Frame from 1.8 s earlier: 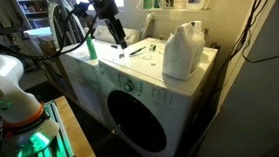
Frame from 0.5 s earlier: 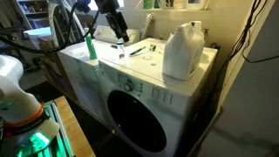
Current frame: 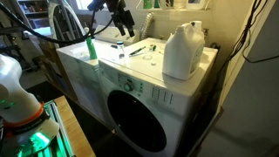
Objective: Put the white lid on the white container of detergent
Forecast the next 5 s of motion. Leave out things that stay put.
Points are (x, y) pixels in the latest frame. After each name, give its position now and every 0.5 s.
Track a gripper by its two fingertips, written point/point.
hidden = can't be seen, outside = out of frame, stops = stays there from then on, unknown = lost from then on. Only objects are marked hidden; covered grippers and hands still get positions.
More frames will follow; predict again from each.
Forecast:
small white lid: (153, 64) (153, 64) (153, 64) (153, 64) (153, 64) (153, 64) (153, 64) (153, 64) (153, 64) (153, 64) (152, 56)
gripper: (133, 37)/(124, 36) (140, 48)/(131, 45) (144, 51)/(135, 49) (143, 52)/(135, 49) (147, 58)/(139, 53) (152, 62)/(145, 57) (156, 62)/(150, 56) (157, 62)/(152, 58) (157, 64)/(153, 60) stops

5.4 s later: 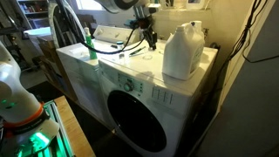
small white lid: (151, 49) (145, 30) (141, 20) (148, 20) (158, 18) (169, 16) (177, 17) (180, 18) (179, 22) (180, 25) (180, 25)
gripper: (155, 50)/(152, 48) (149, 28)/(146, 27) (145, 21)/(142, 21) (149, 19)/(146, 19) (164, 18)/(161, 17) (174, 15)/(171, 14) (184, 18)/(182, 16) (186, 18)/(183, 17) (185, 24)/(183, 22) stops

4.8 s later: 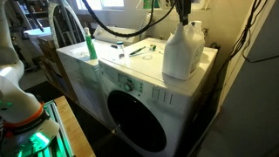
gripper: (186, 25)/(183, 24) (186, 25)/(183, 24) (187, 26)/(184, 25) (187, 26)/(184, 25) (188, 23)/(185, 23) (187, 24)/(184, 24) (186, 25)/(183, 25) (186, 26)/(183, 26) (186, 27)/(181, 25) (178, 21)/(169, 19) (144, 12)/(134, 9)

